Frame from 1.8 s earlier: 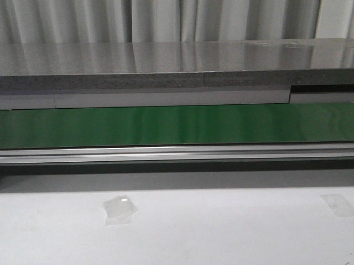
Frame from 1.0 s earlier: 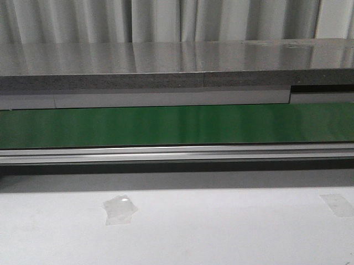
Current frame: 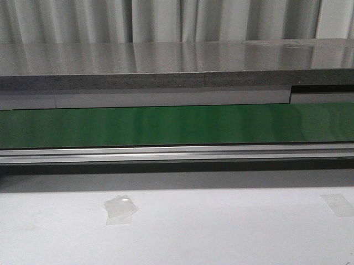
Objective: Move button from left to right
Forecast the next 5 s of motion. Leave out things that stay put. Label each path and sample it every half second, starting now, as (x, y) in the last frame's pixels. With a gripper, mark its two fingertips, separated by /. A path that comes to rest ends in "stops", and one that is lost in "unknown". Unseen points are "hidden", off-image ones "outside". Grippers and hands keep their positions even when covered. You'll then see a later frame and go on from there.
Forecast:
black push button with yellow cap: hidden hidden hidden hidden (4, 113) (13, 119) (34, 119) (60, 119) (85, 118) (110, 118) (135, 117)

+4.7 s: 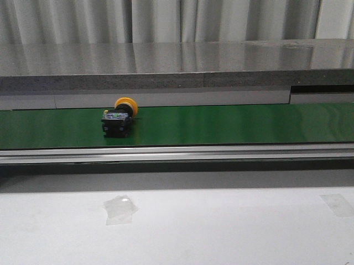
black push button with yellow cap: (120, 118) (144, 117) (169, 116) (193, 116) (218, 115) (246, 115) (270, 114) (296, 113) (315, 114) hidden hidden
robot's right gripper: outside outside outside outside outside outside (297, 79)/(335, 80) (282, 99)/(316, 97) (291, 124)/(314, 120) (315, 80)/(337, 76) outside

